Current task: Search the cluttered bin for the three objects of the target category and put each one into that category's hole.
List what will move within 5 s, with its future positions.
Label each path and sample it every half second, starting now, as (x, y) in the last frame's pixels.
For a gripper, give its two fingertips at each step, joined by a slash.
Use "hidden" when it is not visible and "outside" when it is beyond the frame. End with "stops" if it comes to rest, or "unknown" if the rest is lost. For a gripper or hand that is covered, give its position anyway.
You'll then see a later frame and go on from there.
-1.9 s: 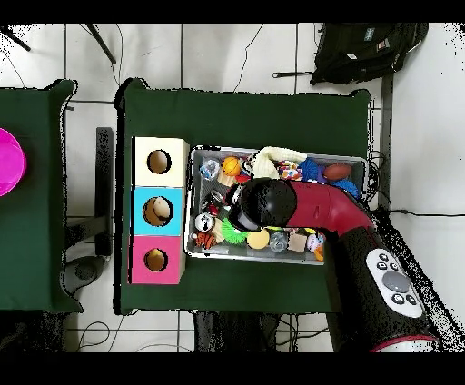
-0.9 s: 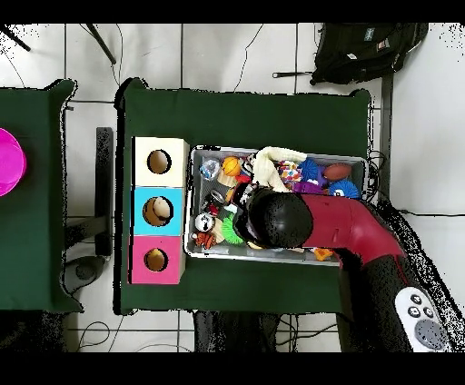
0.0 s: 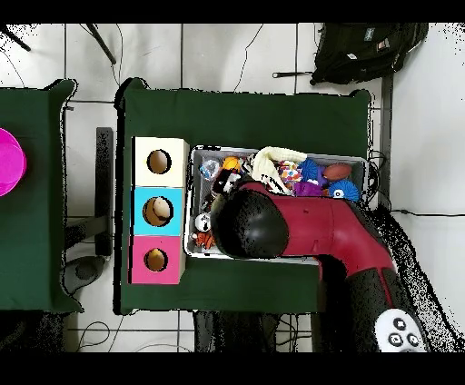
gripper: (240, 173)/(256, 180) (224, 163)/(241, 170) (219, 167)/(235, 174) (225, 164)/(240, 171) (232, 161)/(247, 169) (231, 166)/(244, 174) (222, 175)/(235, 182) (220, 183)/(233, 190) (217, 201)/(229, 208) (210, 218)/(222, 224) (203, 219)/(215, 225)

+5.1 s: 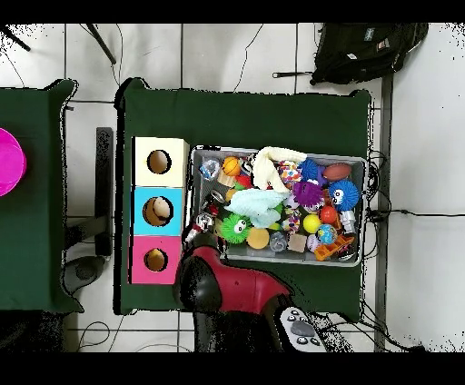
gripper: (201, 220)/(214, 226) (199, 229)/(211, 235) (202, 234)/(214, 240) (207, 241)/(219, 247) (213, 238)/(225, 244) (213, 239)/(225, 244) (207, 238)/(218, 243) (200, 238)/(212, 243) (200, 238)/(212, 242) stops

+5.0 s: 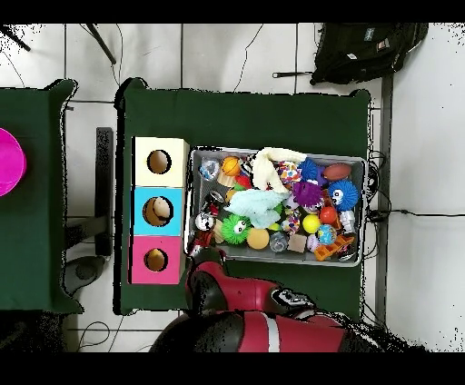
orange striped tiger toy: (206, 240) (205, 238) (203, 241) (197, 254) (193, 270) (193, 265) (174, 269) (157, 272) (147, 272) (147, 279) (136, 313)
gripper: (202, 235)/(214, 240) (208, 237)/(208, 237) (207, 237)/(208, 237) (203, 251)/(203, 251) (198, 271)/(199, 271) (199, 268)/(199, 268) (185, 268)/(185, 268) (163, 274)/(163, 274) (153, 275)/(153, 275) (155, 277)/(155, 277) (145, 305)/(145, 305)

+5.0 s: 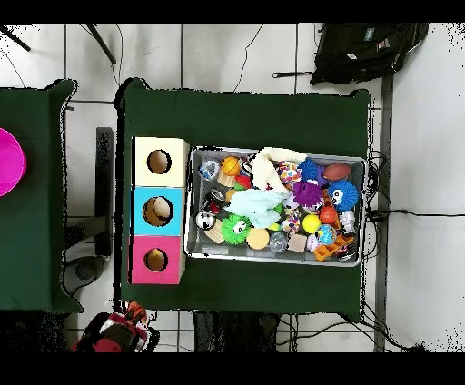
orange striped tiger toy: (136, 313) (139, 320) (148, 297) (147, 281) (146, 270) (148, 272) (151, 277) (155, 276) stops
gripper: (142, 314)/(142, 314) (145, 322)/(145, 322) (154, 299)/(155, 299) (154, 282)/(154, 282) (152, 273)/(152, 273) (153, 274)/(153, 274) (156, 279)/(156, 279) (161, 279)/(161, 279) stops

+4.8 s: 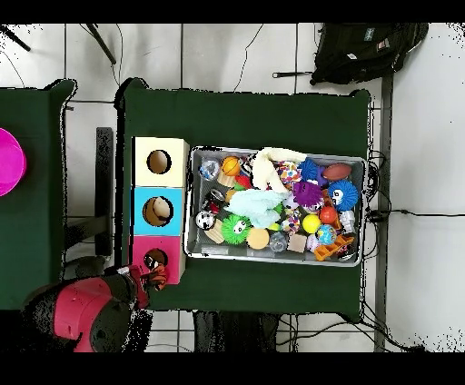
orange striped tiger toy: (155, 275) (155, 274) (153, 268) (151, 263) (152, 260) (154, 259) (155, 259) hidden hidden hidden hidden
gripper: (163, 279)/(163, 279) (160, 277)/(161, 277) (160, 273)/(160, 274) (156, 266)/(156, 267) (154, 259)/(155, 260) (158, 254)/(161, 266) (158, 254)/(161, 267) (151, 256)/(155, 271) (136, 248)/(141, 264) (161, 242)/(165, 260) (208, 235)/(210, 253)

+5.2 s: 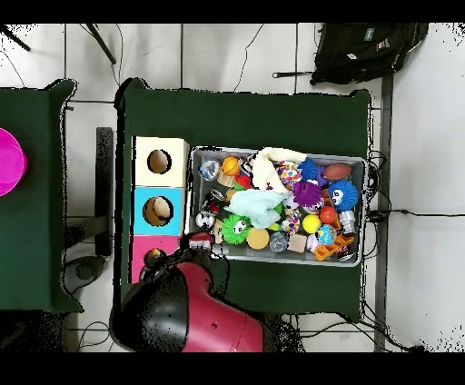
gripper: (216, 234)/(218, 251) (205, 237)/(209, 254) (209, 226)/(214, 241) (234, 212)/(238, 227) (249, 205)/(254, 220) (250, 202)/(255, 217) (240, 202)/(247, 216) (226, 203)/(234, 215) (232, 207)/(239, 218) (233, 206)/(240, 216) (235, 202)/(243, 212)

